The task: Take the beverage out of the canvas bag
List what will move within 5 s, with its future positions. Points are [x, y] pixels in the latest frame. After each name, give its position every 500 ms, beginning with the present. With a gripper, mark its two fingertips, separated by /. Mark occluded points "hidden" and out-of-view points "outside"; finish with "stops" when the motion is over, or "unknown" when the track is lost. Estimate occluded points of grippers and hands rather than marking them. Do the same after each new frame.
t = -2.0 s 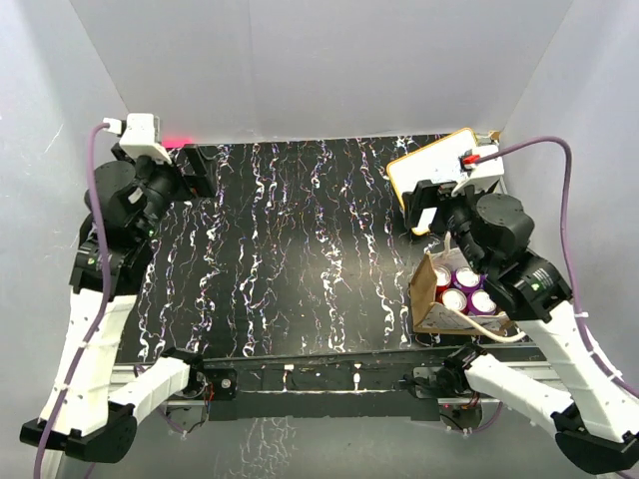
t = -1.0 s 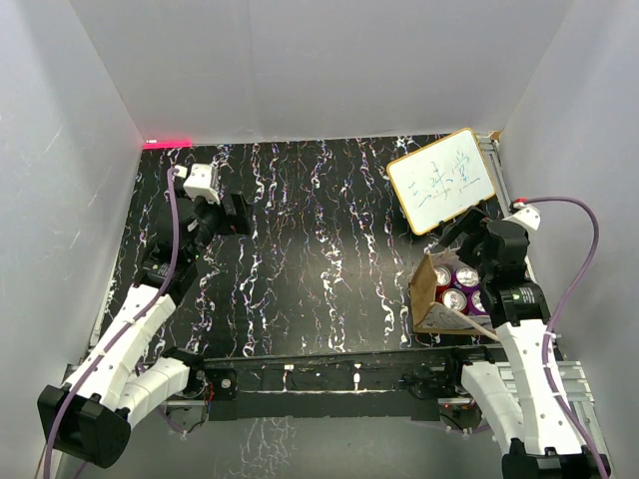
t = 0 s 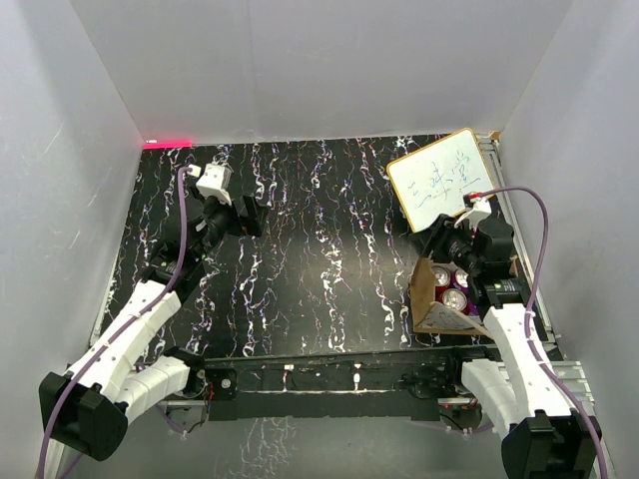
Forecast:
canvas bag: [462, 292] [455, 293] [448, 295] [435, 297] [426, 296] [426, 296] [426, 296] [426, 296] [420, 293] [377, 279] [357, 274]
purple soda can: [480, 305] [475, 302] [470, 298] [452, 290] hidden [440, 288] [440, 288] [442, 287] [439, 288] [396, 289] [374, 283]
purple soda can: [464, 283] [454, 283] [445, 284] [428, 285] [413, 284] [413, 284] [413, 284] [413, 284] [411, 284] [373, 275] [355, 267]
purple soda can: hidden hidden hidden hidden hidden hidden hidden hidden [430, 267] hidden [373, 262]
red soda can: [439, 283] [430, 287] [424, 292] [411, 300] [400, 301] [400, 301] [400, 301] [400, 301] [395, 300] [351, 282] [331, 271]
red soda can: [451, 303] [447, 304] [444, 306] [437, 308] [427, 306] [427, 306] [427, 306] [427, 306] [421, 306] [369, 297] [347, 287]
robot's left gripper: [237, 199]/[271, 207] [239, 200]/[273, 208] [240, 200]/[274, 209] [241, 200]/[274, 209] [245, 203]/[277, 212] [292, 251]/[315, 257] [362, 299]/[389, 317] [374, 304]/[388, 315] [372, 302]/[373, 304] [328, 267]/[329, 268] [293, 248]/[305, 254]
robot's right gripper: [409, 235]/[422, 236] [407, 238]/[411, 239] [399, 238]/[402, 239] [367, 244]/[370, 245] [348, 239]/[354, 240] [366, 246]/[392, 247] [379, 256]/[410, 260] [415, 239]/[451, 240] [410, 237]/[447, 241] [387, 254]/[422, 256] [363, 277]/[394, 274]

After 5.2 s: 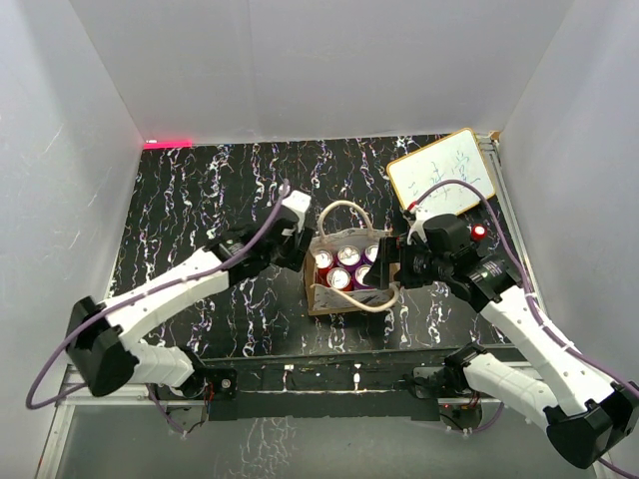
robot's left gripper: [279, 244]/[302, 255] [311, 240]/[338, 251] [345, 273]/[368, 287] [346, 277]/[370, 292] [358, 277]/[382, 294] [349, 272]/[374, 290] [355, 272]/[375, 287] [356, 271]/[376, 285] [357, 270]/[377, 284] [357, 262]/[377, 278] [353, 224]/[376, 241]
robot's right gripper: [364, 279]/[395, 276] [370, 284]/[400, 285] [375, 312]/[400, 319] [377, 327]/[386, 332] [375, 325]/[385, 329] [374, 324]/[384, 329] [376, 324]/[386, 327] [377, 312]/[388, 315] [381, 303]/[393, 306] [381, 299]/[393, 301] [381, 298]/[393, 300]

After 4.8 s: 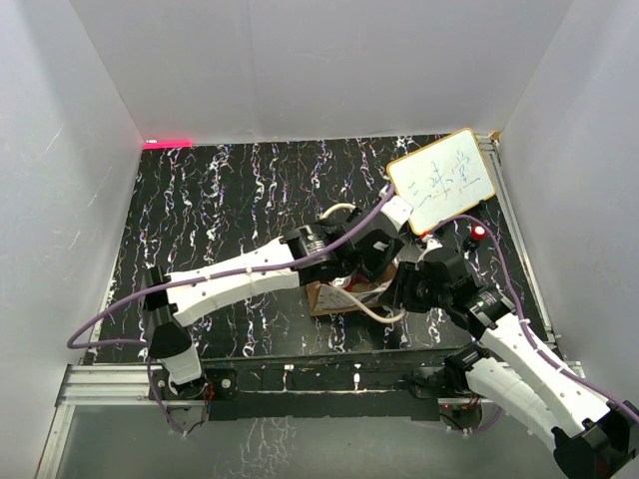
robot's left gripper: [358, 244]/[379, 261] [334, 213]/[358, 231] [263, 224]/[290, 236] [235, 251]/[260, 256] [241, 231]/[265, 235] [247, 228]/[269, 231] [249, 233]/[272, 236] [244, 230]/[276, 234] [253, 227]/[289, 230] [285, 240]/[312, 240] [320, 261]/[349, 268]
robot's right gripper: [381, 298]/[393, 300] [380, 298]/[393, 300] [379, 297]/[392, 299] [379, 289]/[391, 291] [380, 289]/[393, 290] [382, 288]/[394, 290] [381, 288]/[395, 290] [381, 295]/[393, 297] [382, 298]/[401, 304] [376, 267]/[404, 278] [376, 293]/[395, 303]

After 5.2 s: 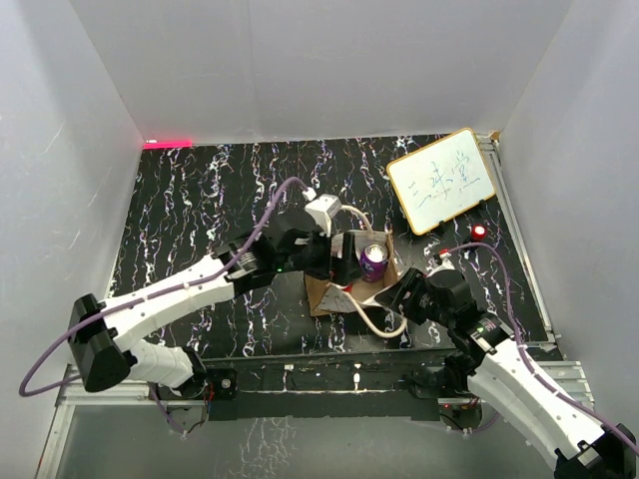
canvas bag: [349, 271] [349, 271] [349, 271] [349, 271] [349, 271] [349, 271] [347, 271] [336, 271] [321, 273] [332, 274] [342, 275]
purple soda can: hidden hidden hidden hidden hidden hidden hidden [335, 264] [318, 268] hidden hidden
purple soda can: [373, 262] [373, 262] [373, 262] hidden hidden hidden [370, 270] [360, 276] [345, 275] [353, 278] [362, 280]
red soda can: hidden hidden hidden hidden hidden [324, 266] [324, 267] [317, 269] [302, 271] [310, 272] [318, 273]
red soda can: [338, 283] [338, 283] [338, 283] [338, 283] [338, 283] [338, 283] [340, 286] [337, 290] [323, 291] [330, 290] [337, 288]
robot's left gripper: [334, 263]/[365, 274] [337, 263]/[369, 281] [337, 253]/[366, 276] [336, 251]/[362, 275] [333, 250]/[361, 273] [338, 254]/[357, 271] [339, 245]/[360, 262] [324, 237]/[347, 256] [321, 243]/[344, 261] [335, 243]/[357, 260] [337, 248]/[358, 265]
robot's right gripper: [377, 298]/[391, 306] [375, 297]/[386, 303] [375, 297]/[386, 303] [375, 297]/[386, 303] [374, 297]/[386, 303] [374, 297]/[386, 302] [374, 297]/[386, 302] [375, 302]/[387, 307] [371, 300]/[373, 301] [364, 287]/[365, 286] [381, 285]/[384, 285]

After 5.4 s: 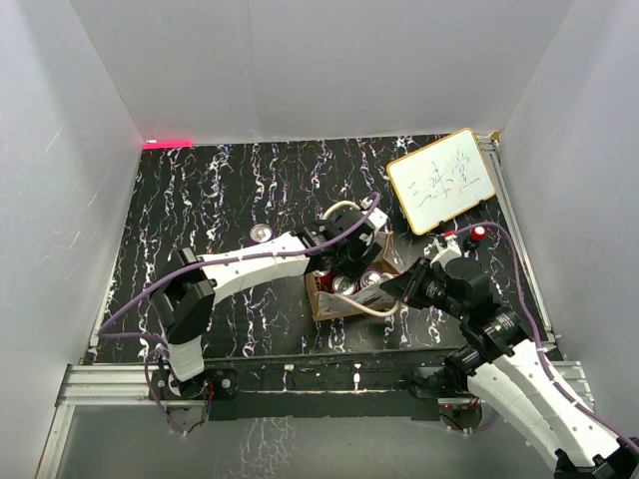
robot's left gripper: [337, 253]/[358, 269] [334, 251]/[364, 272] [347, 259]/[370, 284] [358, 251]/[370, 278] [355, 246]/[363, 268] [351, 244]/[358, 264] [344, 245]/[353, 268] [344, 242]/[355, 267] [343, 245]/[355, 271] [344, 253]/[355, 276] [342, 252]/[354, 274]

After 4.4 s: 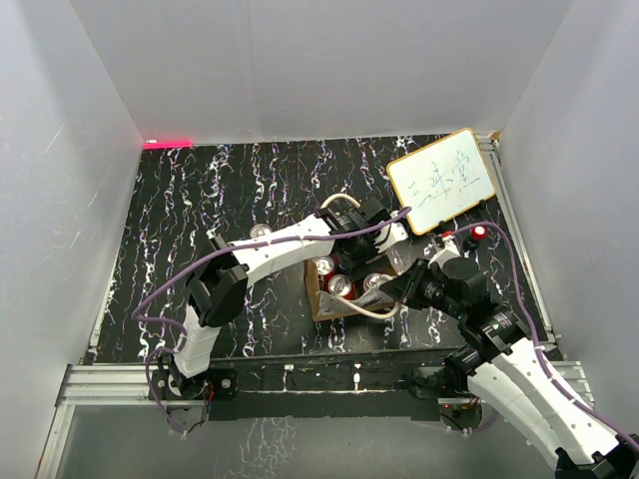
purple soda can: [346, 263] [346, 263] [346, 259] [337, 241] [327, 224] [317, 206] [292, 227] [278, 252] [267, 273] stops
robot's left gripper: [343, 253]/[355, 276] [343, 253]/[354, 275] [341, 245]/[353, 267] [349, 241]/[360, 265] [356, 229]/[369, 254] [299, 192]/[325, 212] [238, 250]/[267, 258] [233, 265]/[260, 268] [251, 262]/[277, 266] stops
robot's right gripper: [382, 286]/[384, 286] [381, 286]/[383, 287] [381, 285]/[383, 286] [379, 284]/[382, 285] [379, 284]/[381, 285] [378, 283]/[380, 283] [375, 281]/[377, 282] [376, 280]/[378, 281] [377, 282]/[379, 283] [377, 291]/[379, 292] [379, 312]/[382, 314]

